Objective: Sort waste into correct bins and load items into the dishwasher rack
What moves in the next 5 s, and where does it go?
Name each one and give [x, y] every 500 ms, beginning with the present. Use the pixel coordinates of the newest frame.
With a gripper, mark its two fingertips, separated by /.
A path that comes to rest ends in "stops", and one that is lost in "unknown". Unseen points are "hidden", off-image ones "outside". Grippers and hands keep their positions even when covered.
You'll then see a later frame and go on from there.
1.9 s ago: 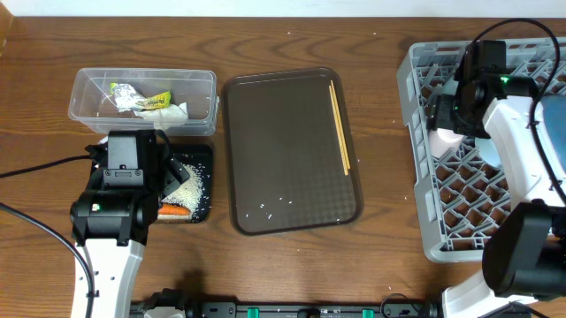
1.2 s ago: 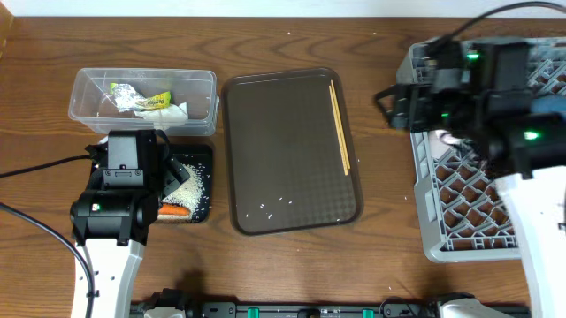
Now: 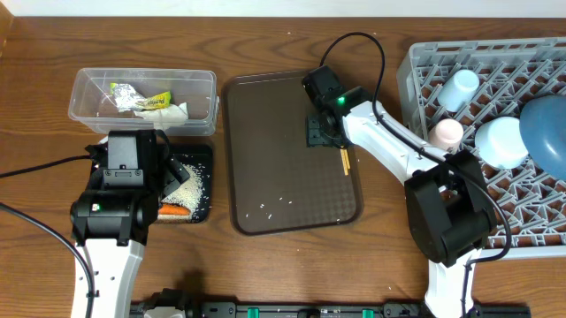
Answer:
wooden chopstick: [338, 130] [338, 130] [337, 130] [333, 130] [331, 130] [330, 130] [329, 130] [340, 120] [367, 94] [408, 86] [429, 87]
robot's right gripper: [314, 137]/[338, 137] [316, 142]/[341, 142] [315, 144]/[340, 144] [316, 146]/[336, 146] [322, 144]/[331, 144] [328, 145]/[328, 145] [328, 145]/[328, 145] [328, 132]/[328, 132] [364, 112]/[364, 112] [413, 105]/[413, 105] [431, 107]/[431, 107]

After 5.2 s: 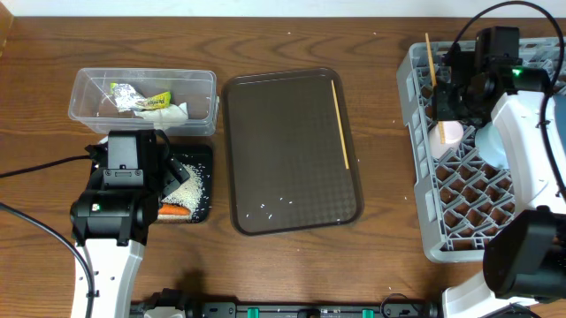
wooden chopstick: [435, 88] [432, 101] [431, 112] [430, 122] hidden hidden hidden hidden hidden hidden hidden
robot's right gripper: [437, 109]/[437, 109] [434, 120]/[434, 120] [435, 125]/[435, 125] [432, 138]/[432, 138] [425, 138]/[456, 139] [404, 132]/[433, 135] [363, 119]/[392, 117] [320, 126]/[351, 123] [320, 135]/[349, 134] [318, 135]/[347, 135] [313, 138]/[342, 137]

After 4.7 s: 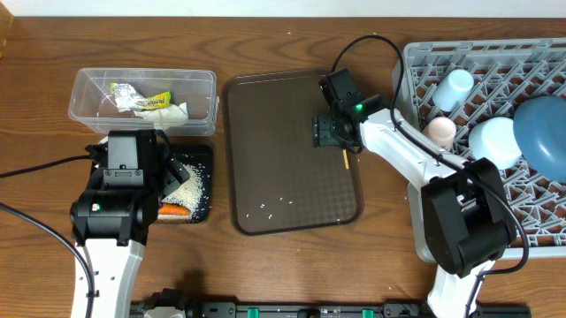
wooden chopstick: [341, 125] [341, 125] [337, 128] [337, 128] [336, 128] [335, 128] [335, 128] [335, 129] [347, 118] [396, 96] [433, 99]
robot's right gripper: [318, 135]/[347, 135] [312, 138]/[341, 137] [316, 145]/[344, 144] [320, 145]/[339, 145] [324, 144]/[341, 144] [327, 139]/[338, 140] [336, 137]/[338, 137] [337, 137]/[337, 137] [335, 126]/[335, 126] [410, 107]/[410, 107] [444, 108]/[444, 108]

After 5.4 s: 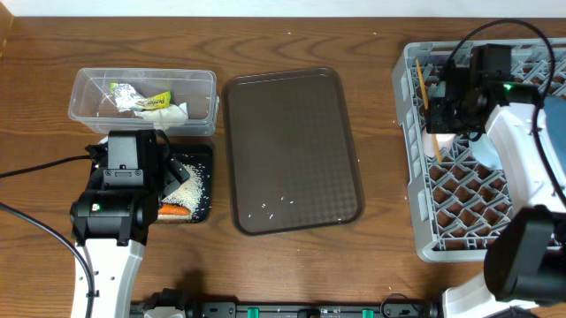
robot's right gripper: [429, 122]/[429, 122] [419, 127]/[430, 127] [408, 126]/[430, 127] [414, 126]/[436, 128] [376, 146]/[395, 147] [349, 162]/[398, 160] [387, 168]/[443, 168] [385, 192]/[439, 192] [388, 194]/[443, 194] [380, 177]/[429, 175] [387, 185]/[429, 177]

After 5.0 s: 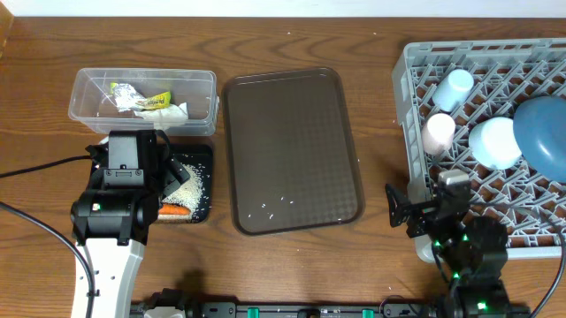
robot's left gripper: [127, 192]/[168, 164] [127, 193]/[168, 164] [127, 193]/[168, 164] [127, 193]/[168, 164] [127, 193]/[168, 164] [127, 193]/[168, 164] [127, 193]/[168, 164] [142, 188]/[186, 171] [172, 179]/[215, 180] [170, 175]/[214, 179] [166, 178]/[211, 181]
robot's right gripper: [387, 185]/[429, 177] [410, 181]/[449, 185] [420, 180]/[468, 180] stops

